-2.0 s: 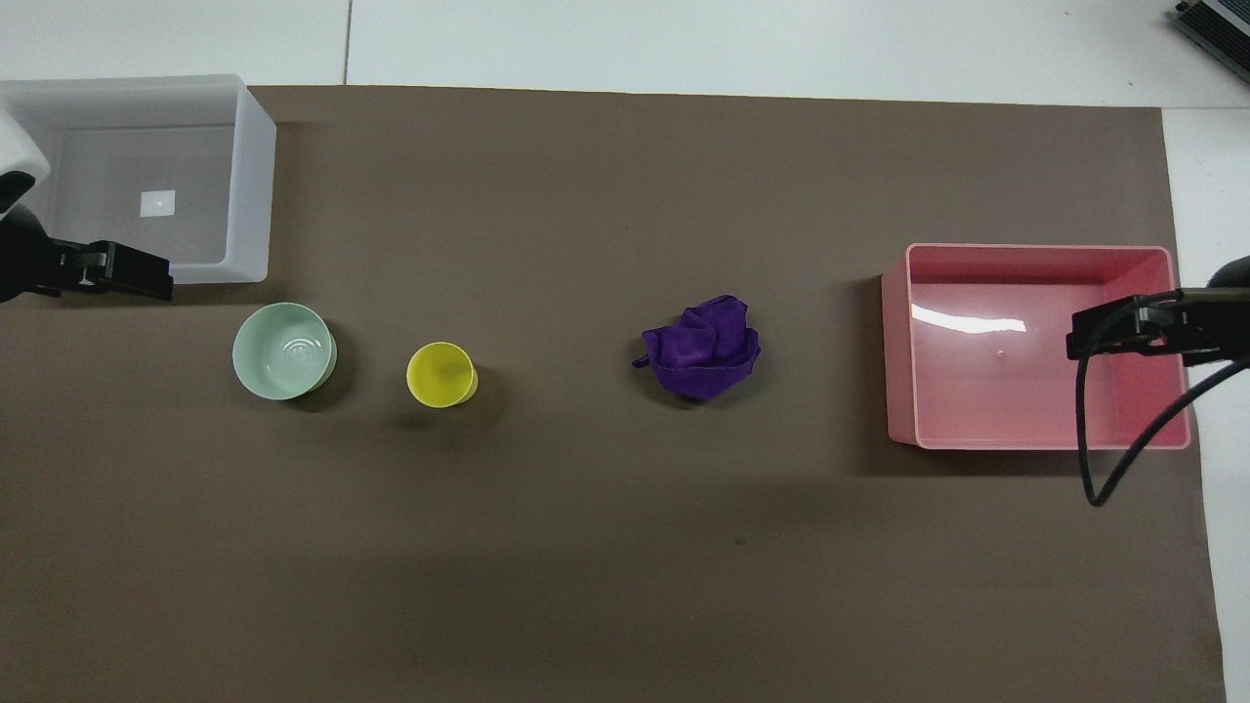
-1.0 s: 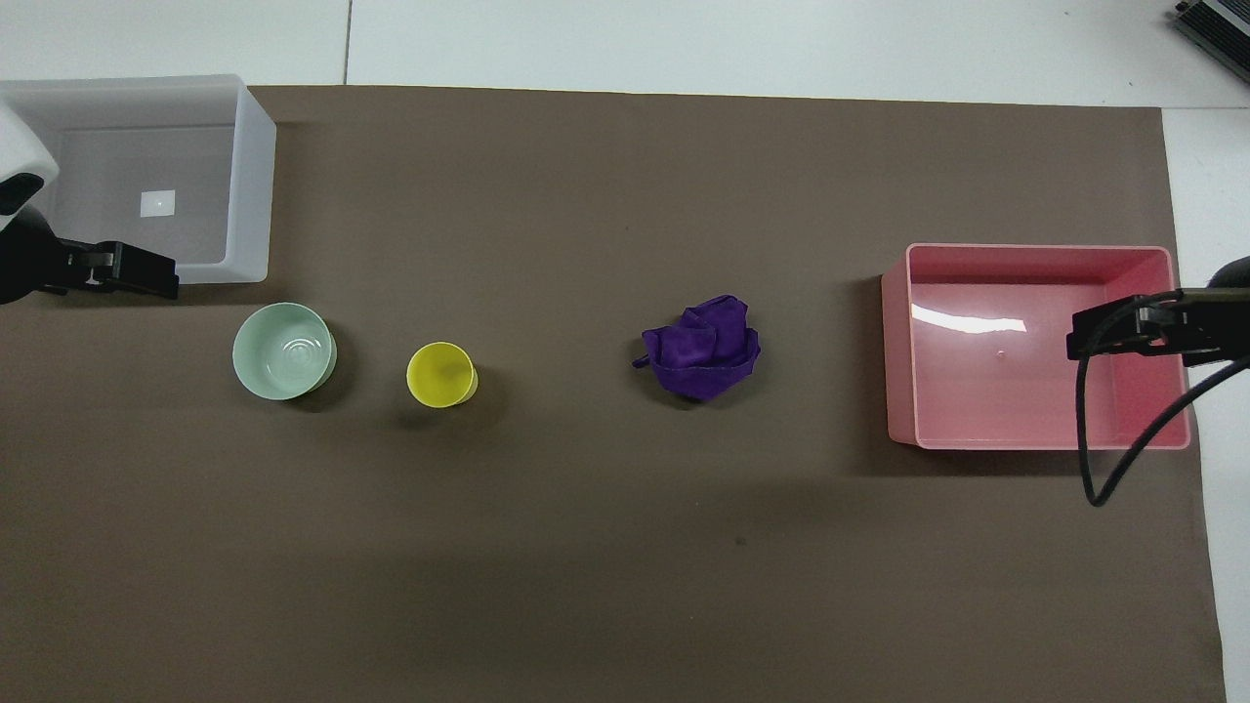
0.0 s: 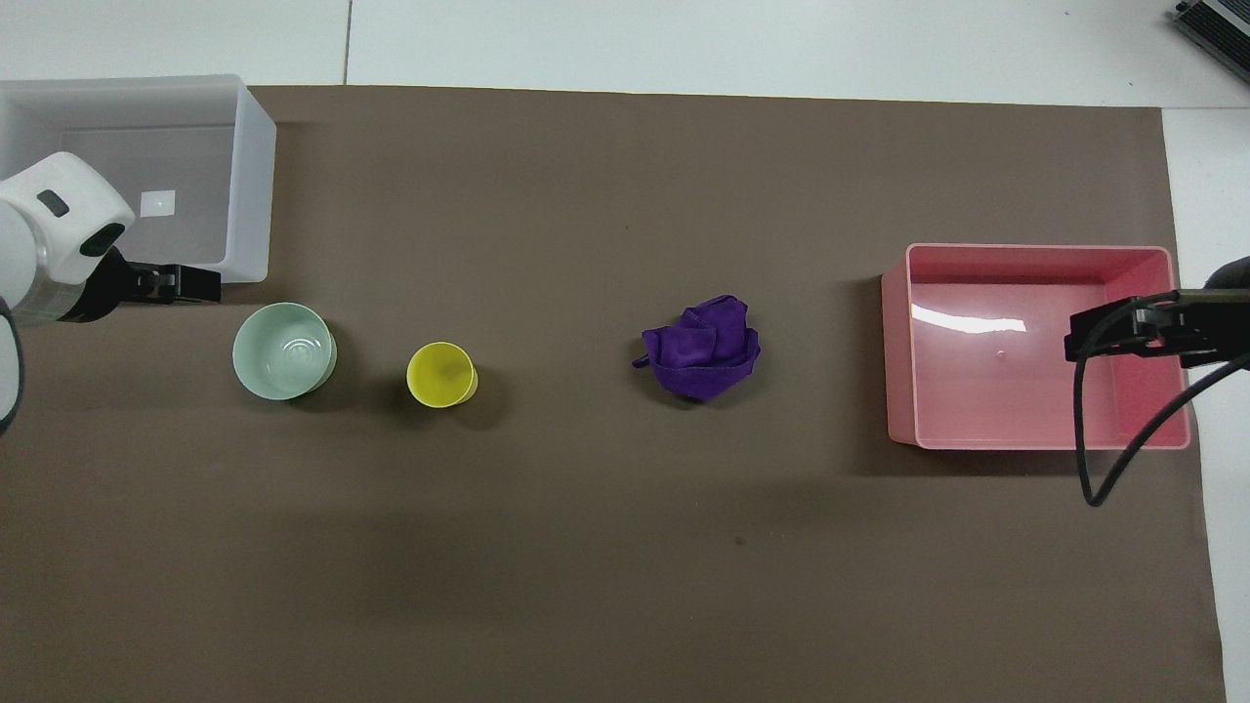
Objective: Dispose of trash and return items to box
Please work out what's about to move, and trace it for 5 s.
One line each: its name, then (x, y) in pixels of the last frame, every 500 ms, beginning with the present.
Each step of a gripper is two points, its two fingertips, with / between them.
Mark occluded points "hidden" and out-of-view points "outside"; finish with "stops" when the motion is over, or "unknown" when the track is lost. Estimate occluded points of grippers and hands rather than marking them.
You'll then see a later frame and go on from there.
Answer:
pale green bowl: (283, 351) (283, 351) (283, 351) (290, 341) (287, 333) (210, 248) (177, 209) (130, 145) (141, 166) (160, 190) (160, 191)
robot's left gripper: (218, 297)/(136, 299) (246, 326)/(170, 328) (268, 335)/(196, 338) (256, 337)/(234, 338) (210, 317)/(208, 317) (145, 243)/(142, 243) (71, 144)/(68, 145) (71, 148)/(69, 148) (99, 180)/(97, 180) (120, 187)/(93, 191) (123, 143)/(42, 147)
robot's right gripper: (1182, 354)/(1073, 348) (1182, 354)/(1073, 348) (1182, 354)/(1073, 348) (1181, 355)/(1072, 349) (1179, 356)/(1071, 350) (1119, 321)/(1013, 321) (959, 268)/(870, 267) (838, 282)/(764, 284) (771, 310)/(704, 318) (759, 331)/(695, 340) (736, 337)/(714, 339)

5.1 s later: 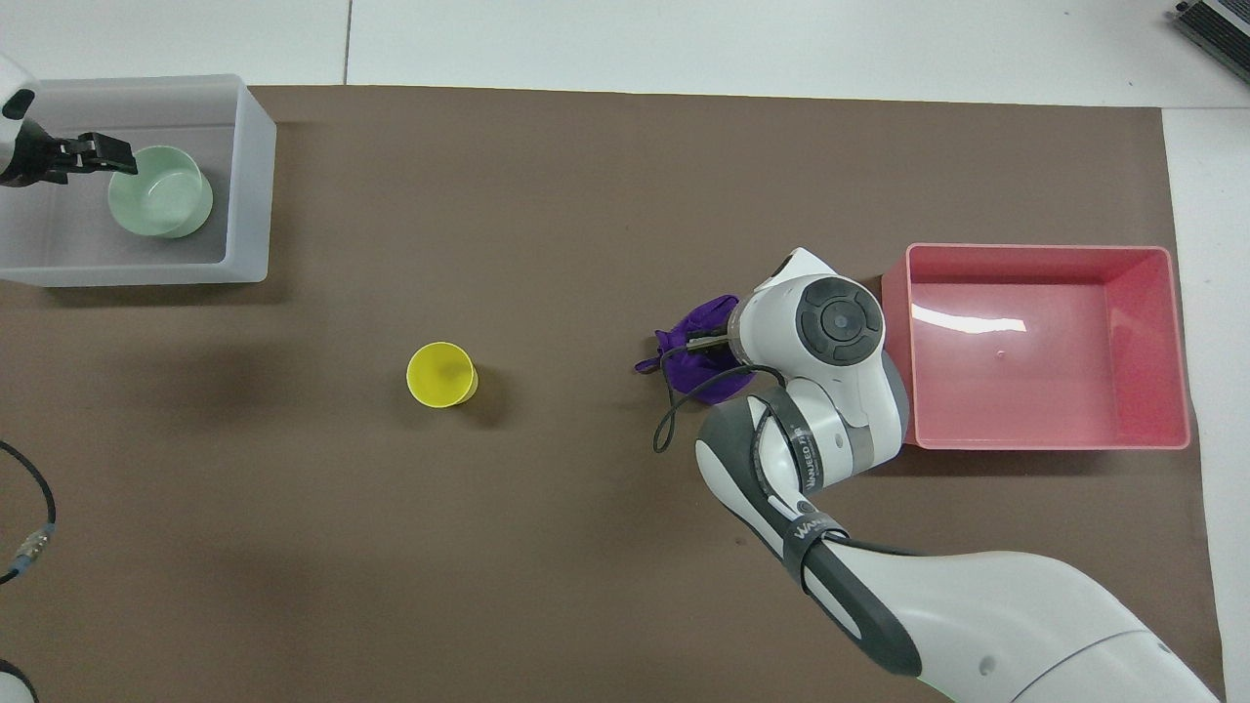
yellow cup: (441, 375) (441, 375) (441, 375) (441, 375) (440, 373) (438, 369) (361, 305) (234, 234) (168, 195) (122, 167) (131, 180)
crumpled purple cloth: (705, 350) (711, 345) (743, 329) (829, 316) (938, 309) (1050, 301) (1064, 304) (1023, 326) (1003, 337) stops
robot's left gripper: (128, 146)/(43, 144) (211, 241)/(124, 229) (363, 312)/(285, 291) (420, 355)/(349, 331) (434, 373)/(382, 357) (411, 360)/(409, 359) (329, 297)/(326, 297) (192, 231)/(189, 231) (93, 177)/(91, 177) (72, 164)/(70, 165) (82, 180)/(80, 181)
robot's right gripper: (729, 338)/(716, 339) (728, 330)/(719, 330) (757, 317)/(747, 316) (855, 303)/(843, 301) (970, 288)/(958, 287) (1069, 285)/(1057, 285) (1084, 289)/(1073, 289) (1041, 315)/(1031, 315) (1023, 330)/(1006, 329) (1069, 310)/(1001, 308) (1083, 303)/(1003, 296)

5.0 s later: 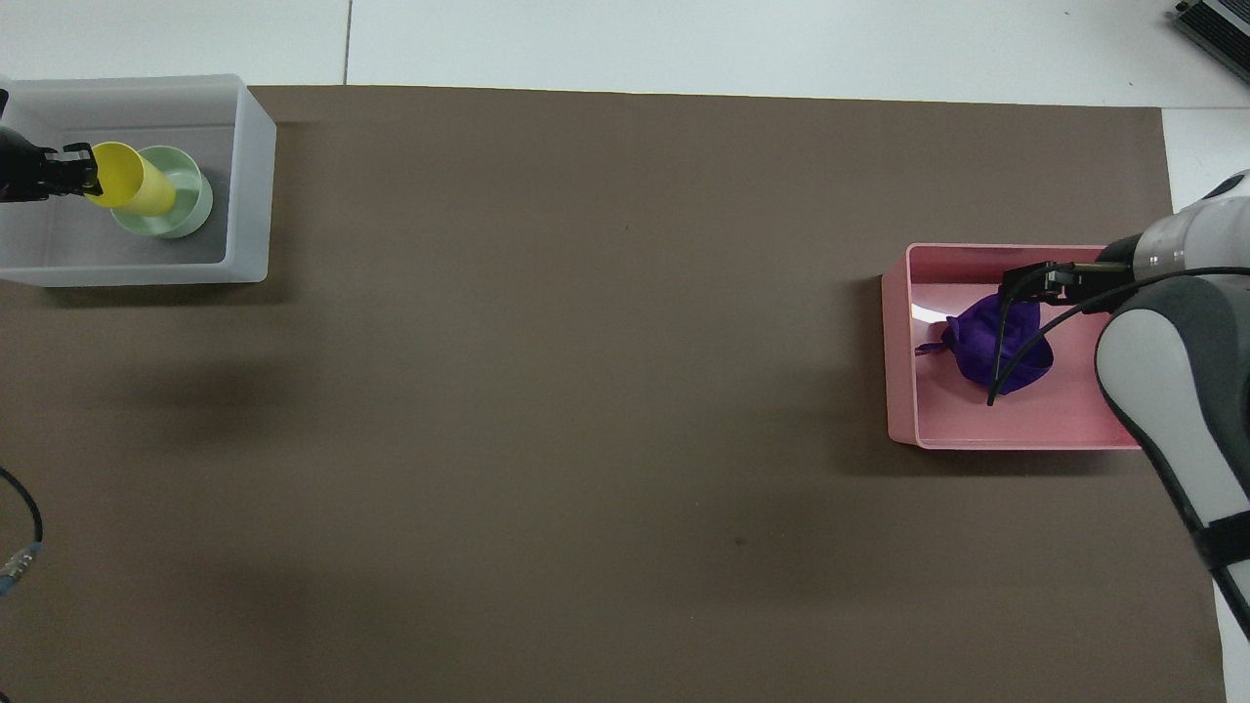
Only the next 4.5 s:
robot's left gripper: (82, 180)/(80, 180) (109, 195)/(107, 195) (121, 181)/(72, 197) (136, 195)/(55, 194) (228, 259)/(143, 244) (254, 311)/(162, 289) (208, 283)/(105, 257) (206, 301)/(104, 278) (197, 294)/(92, 287) (186, 292)/(80, 289)
robot's right gripper: (1083, 303)/(1004, 296) (1083, 305)/(993, 296) (1161, 311)/(1055, 301) (1221, 345)/(1107, 338) (1206, 357)/(1095, 349) (1193, 354)/(1085, 346) stops

